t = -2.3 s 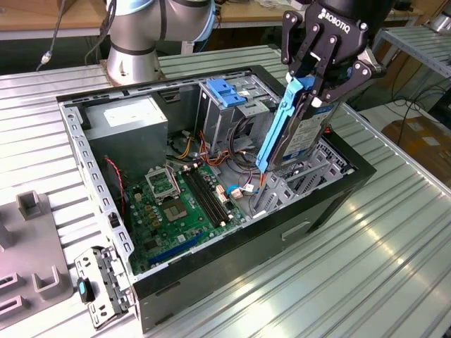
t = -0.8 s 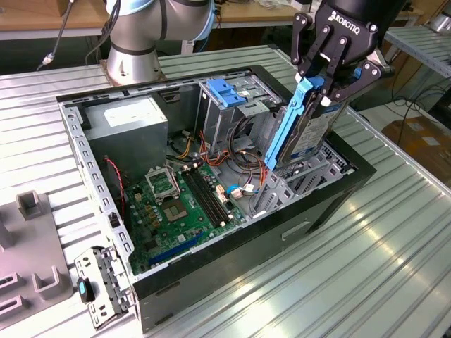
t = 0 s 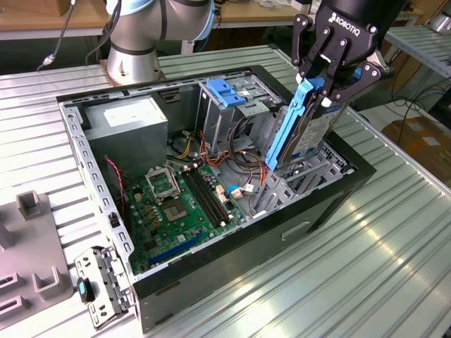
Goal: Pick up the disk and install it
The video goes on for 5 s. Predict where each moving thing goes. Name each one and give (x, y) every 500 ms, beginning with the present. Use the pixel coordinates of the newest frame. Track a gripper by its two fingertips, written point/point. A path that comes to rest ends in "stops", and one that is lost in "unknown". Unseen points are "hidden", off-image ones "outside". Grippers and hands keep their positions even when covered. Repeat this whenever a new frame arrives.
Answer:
hard drive in blue caddy: (312, 122) (312, 124) (316, 124) (318, 124) (321, 125) (320, 127) (320, 129) (320, 131) (319, 133) (317, 135) (316, 138)
gripper: (302, 102)/(315, 115) (302, 105)/(315, 117) (306, 104)/(319, 116) (308, 104)/(321, 116) (311, 105)/(324, 117) (312, 108)/(326, 120) (312, 110)/(325, 122) (311, 112)/(324, 124) (310, 114)/(323, 126) (309, 116)/(322, 128) (308, 118)/(321, 130)

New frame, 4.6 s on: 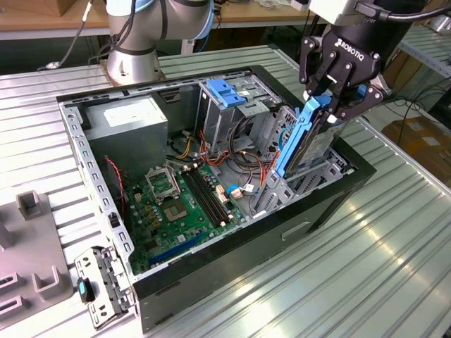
hard drive in blue caddy: (317, 136) (315, 139) (314, 142) (312, 144) (310, 147) (308, 152) (305, 156) (303, 159) (302, 161) (301, 163) (300, 164)
gripper: (309, 116)/(322, 129) (308, 118)/(320, 131) (306, 122)/(318, 134) (304, 125)/(317, 137) (303, 128)/(315, 140) (300, 133)/(312, 145) (298, 137)/(309, 149) (296, 141)/(307, 152) (293, 145)/(304, 157) stops

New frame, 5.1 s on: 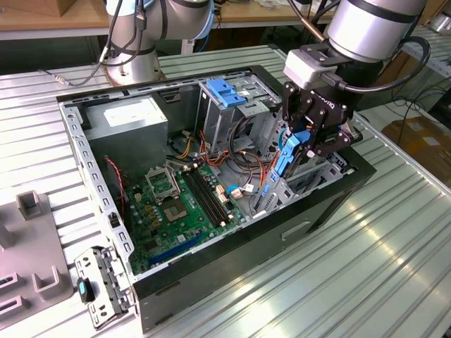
hard drive in blue caddy: (300, 165) (297, 169) (295, 173) (293, 178) (291, 181) stops
gripper: (292, 148)/(303, 159) (292, 148)/(303, 159) (290, 144)/(306, 162) (292, 147)/(303, 160) (297, 153)/(298, 154) (297, 154)/(297, 154) (297, 154)/(297, 154) (297, 154)/(297, 154) (298, 153)/(298, 154) (301, 152)/(301, 152) (307, 150)/(307, 150)

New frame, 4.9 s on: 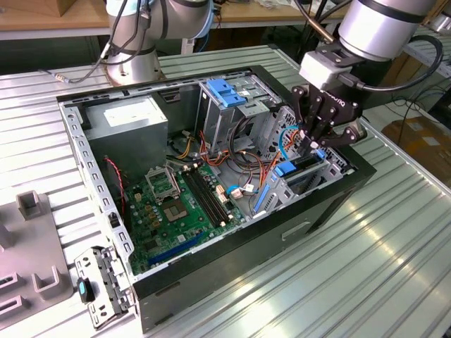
gripper: (305, 150)/(306, 151) (308, 149)/(308, 149) (310, 146)/(310, 146) (312, 145)/(312, 145) (315, 143)/(315, 143) (320, 141)/(320, 141) (325, 138)/(326, 139) (327, 138)/(327, 138) (330, 136)/(330, 136) (333, 132)/(334, 132) (333, 127)/(338, 130)

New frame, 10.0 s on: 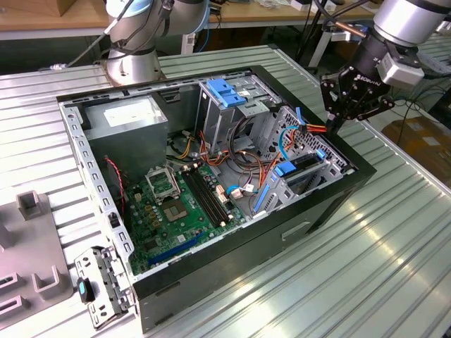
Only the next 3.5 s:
gripper: (330, 127)/(333, 128) (330, 127)/(333, 128) (329, 127)/(332, 128) (328, 127)/(332, 128) (328, 127)/(331, 129) (327, 128)/(331, 129) (325, 129)/(328, 130) (321, 130)/(324, 131)

